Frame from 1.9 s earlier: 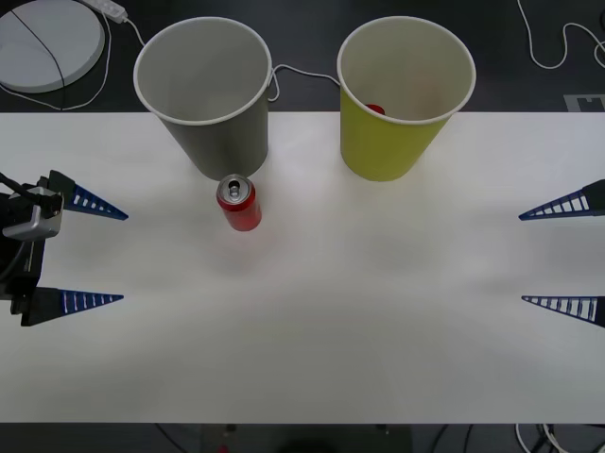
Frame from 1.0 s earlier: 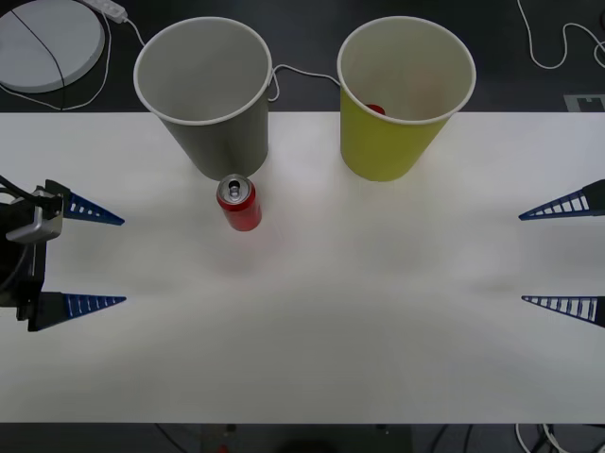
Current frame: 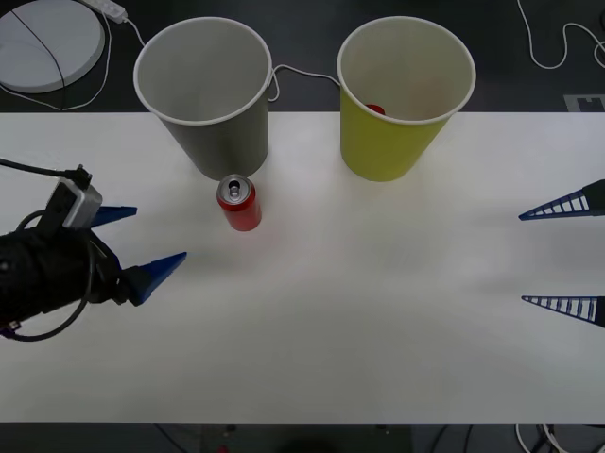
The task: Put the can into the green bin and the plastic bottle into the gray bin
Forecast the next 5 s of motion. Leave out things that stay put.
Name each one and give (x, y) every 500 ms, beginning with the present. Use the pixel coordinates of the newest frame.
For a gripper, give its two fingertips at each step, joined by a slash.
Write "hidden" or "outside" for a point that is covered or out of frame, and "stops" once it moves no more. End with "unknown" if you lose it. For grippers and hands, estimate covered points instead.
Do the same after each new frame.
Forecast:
red soda can: (239, 203) (239, 203) (239, 203) (239, 203) (239, 203) (239, 203) (239, 203) (239, 203) (239, 202) (237, 200) (222, 213)
robot's left gripper: (185, 254)/(140, 213) (201, 245)/(150, 212) (222, 241)/(170, 213) (240, 242)/(190, 215) (250, 236)/(202, 211) (259, 228)/(212, 204) (265, 218)/(218, 196) (272, 211)/(225, 189) (271, 206)/(228, 186) (254, 198)/(243, 193) (245, 204)/(234, 199)

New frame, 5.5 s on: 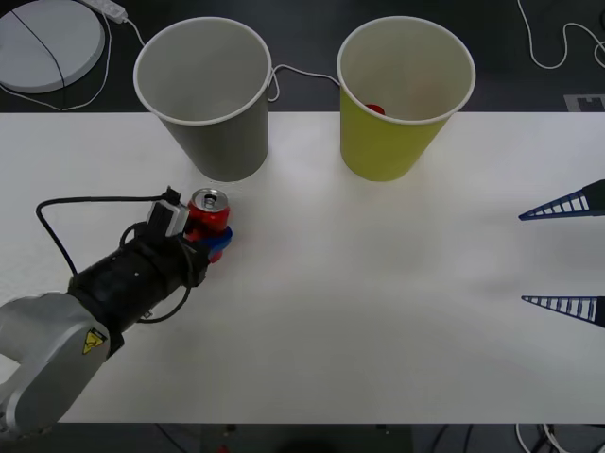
red soda can: (208, 226) (177, 240) (135, 243) (117, 202) (127, 162) (183, 116) (260, 61) (352, 33) (409, 20) (422, 19) (408, 58)
robot's left gripper: (225, 224)/(215, 217) (195, 243)/(186, 234) (154, 252)/(148, 239) (120, 228)/(114, 214) (149, 179)/(143, 164) (201, 138)/(196, 123) (272, 88)/(267, 73) (363, 57)/(355, 43) (419, 36)/(408, 25) (434, 28)/(423, 17) (442, 40)/(408, 6)

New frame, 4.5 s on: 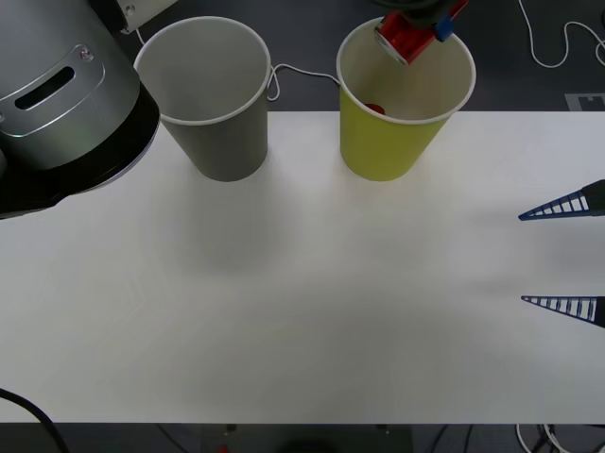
red soda can: (423, 16) (409, 55) (391, 126) hidden hidden hidden hidden hidden hidden hidden hidden
robot's left gripper: (434, 28)/(423, 17) (441, 39)/(409, 7) (443, 46)/outside (385, 44)/outside (310, 56)/outside (242, 88)/(223, 28) (173, 135)/(163, 72) (111, 190)/(114, 122) (86, 243)/(95, 168) (85, 263)/(98, 189) (102, 267)/(114, 195)

